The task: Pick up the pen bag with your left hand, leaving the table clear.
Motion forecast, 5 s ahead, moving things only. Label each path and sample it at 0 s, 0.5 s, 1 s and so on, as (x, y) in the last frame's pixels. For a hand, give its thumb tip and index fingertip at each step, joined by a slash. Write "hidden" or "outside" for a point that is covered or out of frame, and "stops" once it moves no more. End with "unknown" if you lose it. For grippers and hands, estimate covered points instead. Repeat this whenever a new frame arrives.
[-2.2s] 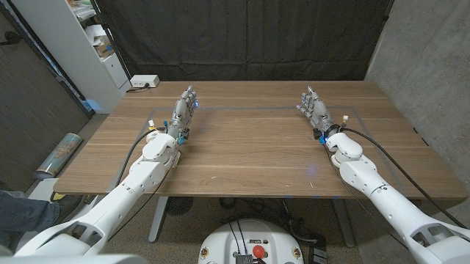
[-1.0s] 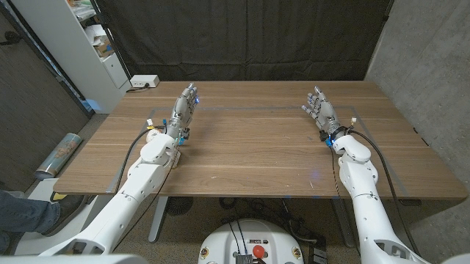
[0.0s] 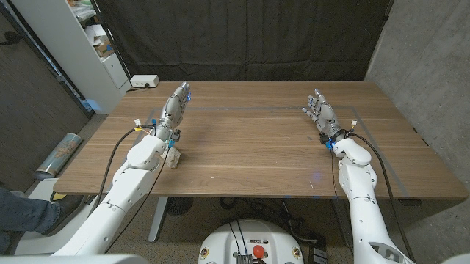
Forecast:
left robot hand: (188, 85)/(185, 82) (184, 85)/(181, 83) (181, 84)/(178, 83) (178, 84)/(175, 84) (176, 85)/(173, 84) (174, 86)/(171, 86) (170, 87)/(168, 86) (165, 88)/(165, 86) (159, 91)/(160, 87) (154, 97)/(155, 89) (153, 102)/(151, 92)
right robot hand: (320, 96)/(316, 89) (319, 95)/(315, 89) (318, 94)/(314, 88) (318, 92)/(314, 87) (319, 92)/(315, 86) (320, 91)/(315, 85) (319, 90)/(315, 84) (318, 89)/(314, 83) (317, 88)/(313, 82) stops

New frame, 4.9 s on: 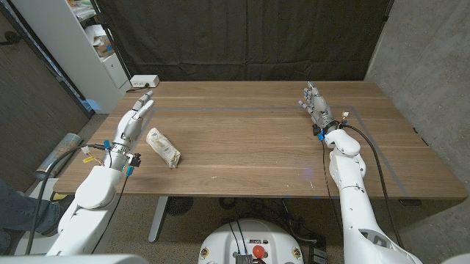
left robot hand: (153, 101)/(151, 92) (153, 104)/(149, 92) (156, 105)/(151, 92) (160, 106)/(153, 90) (161, 109)/(153, 92) (162, 113)/(152, 94) (163, 117)/(151, 96) (164, 123)/(150, 99) (166, 129)/(149, 101) (166, 134)/(151, 103) (164, 140)/(151, 104)

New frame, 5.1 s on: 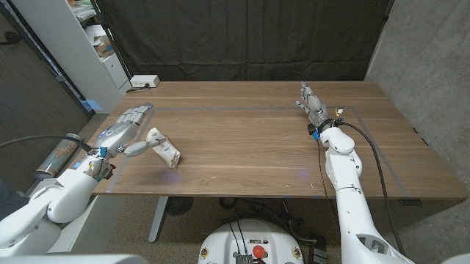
left robot hand: (164, 141)/(151, 104) (162, 143)/(152, 106) (160, 146)/(153, 109) (161, 149)/(159, 113) (160, 152)/(160, 116) (160, 155)/(161, 120) (159, 160)/(164, 125) (159, 165)/(167, 130) (160, 165)/(170, 132) (162, 165)/(173, 133) (164, 166)/(175, 140)

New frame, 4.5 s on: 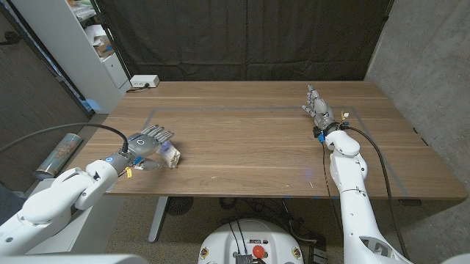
cream fabric pen bag: (163, 147) (163, 147) (164, 147) (164, 148) (165, 150) (164, 152) (164, 151) (164, 150) (164, 147) (163, 142) (162, 134)
left robot hand: (162, 165)/(173, 133) (164, 166)/(175, 140) (167, 167)/(177, 147) (168, 166)/(177, 152) (170, 164)/(174, 155) (169, 164)/(172, 158) (169, 163)/(172, 157) (170, 162)/(173, 156) (169, 158)/(172, 153) (168, 152)/(171, 147) (168, 144)/(171, 139)

